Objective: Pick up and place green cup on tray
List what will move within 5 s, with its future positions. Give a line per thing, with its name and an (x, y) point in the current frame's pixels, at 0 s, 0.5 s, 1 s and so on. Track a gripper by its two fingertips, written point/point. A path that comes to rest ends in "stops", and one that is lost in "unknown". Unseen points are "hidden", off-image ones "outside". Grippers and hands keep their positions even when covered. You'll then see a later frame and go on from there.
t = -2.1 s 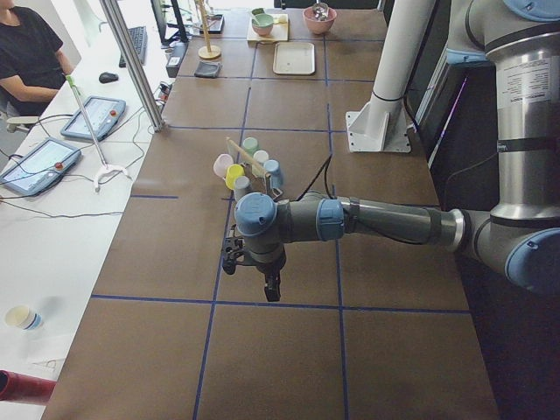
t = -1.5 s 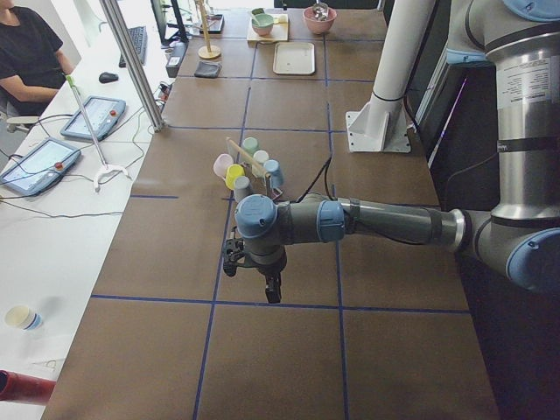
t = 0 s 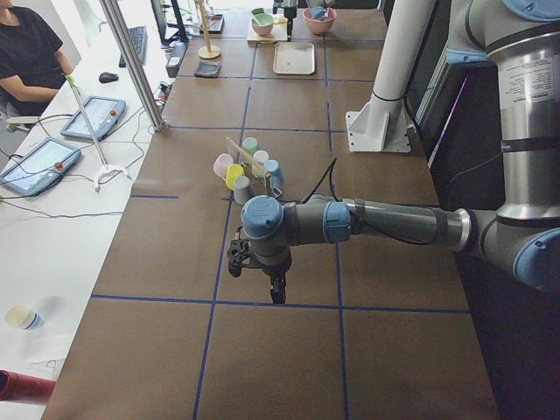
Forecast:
cream tray: (294, 59) (294, 59) (294, 59) (292, 60) (289, 61) (287, 62) (286, 77) (285, 97) (284, 118) (287, 125) (288, 128)
robot's right gripper: (290, 42)/(291, 37) (292, 45)/(293, 40) (293, 46)/(293, 42) (295, 46)/(295, 43) (295, 45)/(295, 44) (290, 45)/(290, 45) (283, 59)/(283, 59) (283, 83)/(283, 83) (288, 100)/(288, 100) (291, 106)/(291, 105) (291, 107)/(291, 106)

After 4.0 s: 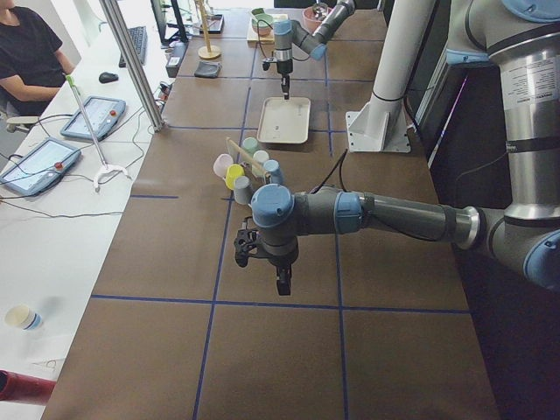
robot's left gripper: (287, 289)/(287, 259) (287, 289)/(287, 258) (286, 289)/(287, 258) (280, 268)/(283, 238) (270, 214)/(279, 188) (265, 162)/(280, 141) (265, 129)/(281, 114) (263, 124)/(283, 120) (260, 122)/(280, 129) (253, 125)/(271, 138) (256, 127)/(271, 140)
robot's right gripper: (289, 101)/(289, 100) (291, 106)/(291, 106) (291, 107)/(291, 106) (288, 105)/(289, 100) (282, 92)/(284, 86) (277, 82)/(280, 76) (274, 68)/(277, 62) (276, 58)/(278, 52) (277, 49)/(279, 42) (278, 45)/(280, 38) (279, 44)/(281, 38)

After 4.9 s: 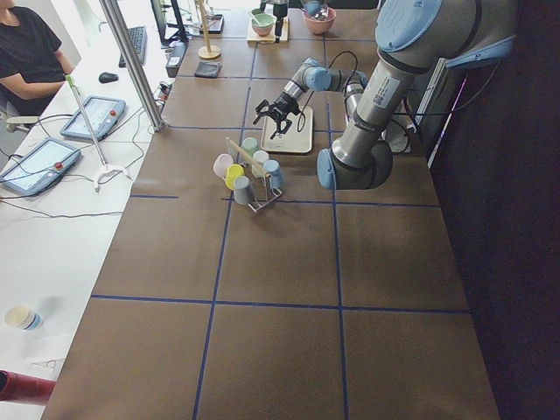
robot's left gripper: (254, 126)/(270, 140) (255, 134)/(269, 147) (251, 136)/(264, 149) (248, 138)/(261, 152) (247, 140)/(260, 154) (247, 143)/(259, 157) (247, 146)/(259, 160) (246, 149)/(259, 163) (246, 149)/(258, 163) (245, 147)/(254, 158) (246, 139)/(255, 151)

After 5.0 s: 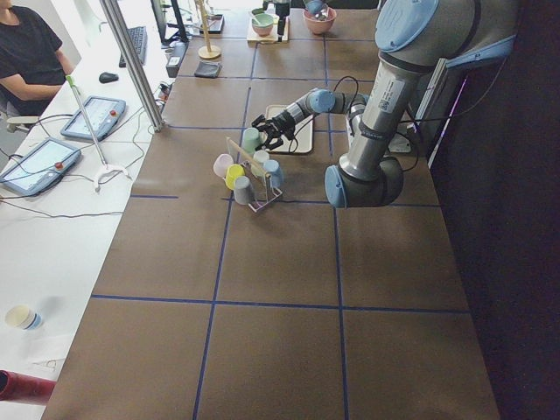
green cup: (251, 140) (258, 126) (265, 113) (270, 107) (275, 104) (278, 105) (281, 108) (284, 111) stops
robot's left gripper: (246, 139)/(255, 150) (250, 118)/(258, 132) (258, 107)/(268, 117) (264, 104)/(273, 104) (267, 102)/(276, 97) (269, 104)/(277, 97) (275, 109)/(284, 102) (278, 112)/(286, 104) (280, 114)/(287, 106) stops

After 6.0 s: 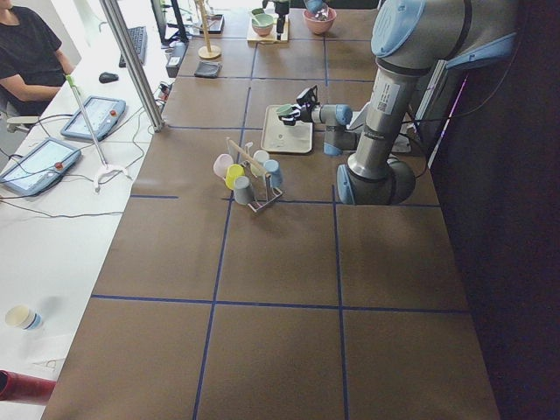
robot's left gripper: (280, 118)/(288, 109) (280, 118)/(289, 109) (280, 118)/(290, 108) (278, 104)/(290, 93) (262, 91)/(275, 82) (235, 111)/(249, 103) (204, 152)/(221, 139) (193, 219)/(211, 199) (209, 273)/(223, 245) (242, 299)/(249, 267) (245, 297)/(251, 265)
robot's right gripper: (280, 41)/(282, 35) (280, 41)/(283, 35) (280, 41)/(283, 35) (280, 41)/(283, 35) (278, 38)/(281, 32) (278, 31)/(280, 24) (278, 26)/(279, 19) (279, 18)/(279, 10) (286, 11)/(286, 4) (289, 11)/(289, 5) (290, 12)/(290, 5)

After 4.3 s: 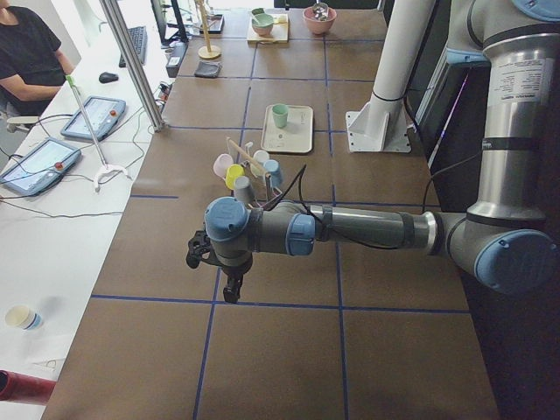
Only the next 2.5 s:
robot's left gripper: (235, 295)/(244, 264) (245, 298)/(251, 266) (247, 297)/(252, 265) (251, 297)/(255, 265) (254, 303)/(259, 271) (255, 302)/(260, 271)

